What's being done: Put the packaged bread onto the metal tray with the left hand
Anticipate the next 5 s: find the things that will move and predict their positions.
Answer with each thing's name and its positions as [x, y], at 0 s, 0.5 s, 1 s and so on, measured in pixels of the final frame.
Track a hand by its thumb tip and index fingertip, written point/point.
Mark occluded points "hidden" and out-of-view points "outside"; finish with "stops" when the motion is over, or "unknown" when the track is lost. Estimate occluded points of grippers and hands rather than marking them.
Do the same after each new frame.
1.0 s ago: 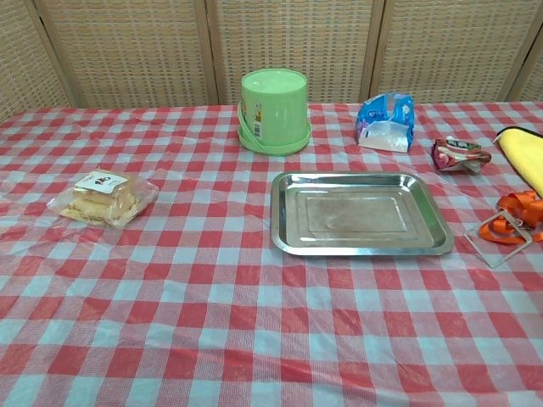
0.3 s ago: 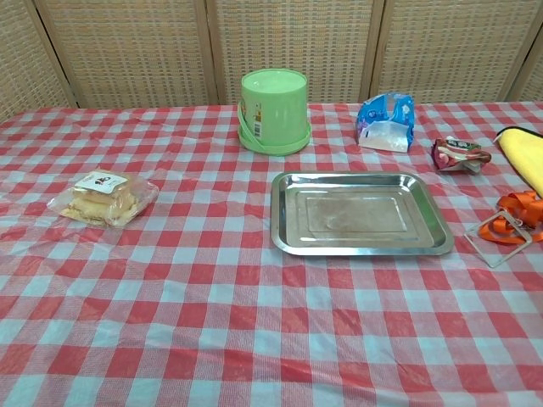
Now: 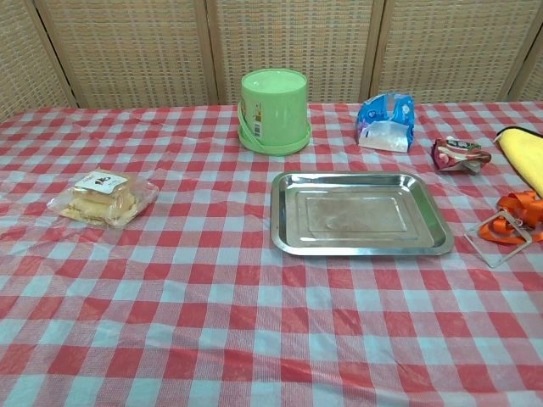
packaged bread in clear plastic bag: [103, 199] [103, 199] [103, 199] [103, 199] [103, 199] [103, 192] [103, 171] [162, 122] [279, 109] [348, 146] [362, 217]
five-fingered robot hand: outside outside [0, 187]/[40, 115] [43, 206]/[88, 144] [78, 210]/[115, 159] [95, 188]/[117, 167] [97, 163]/[115, 146] [153, 106]/[169, 92] [271, 92]/[287, 79] [337, 122]/[355, 100] [320, 161]/[357, 93]

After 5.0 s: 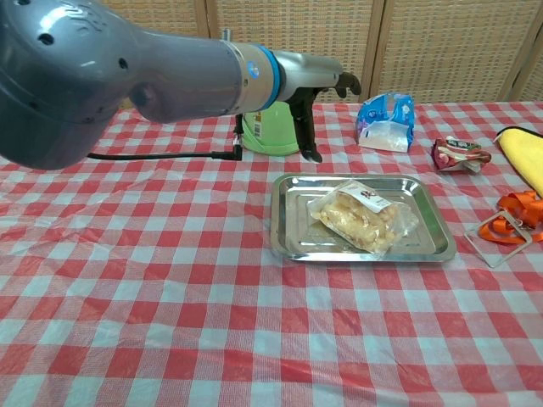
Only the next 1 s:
five-fingered robot hand: [320, 161]/[357, 93] [171, 93]/[206, 8] outside

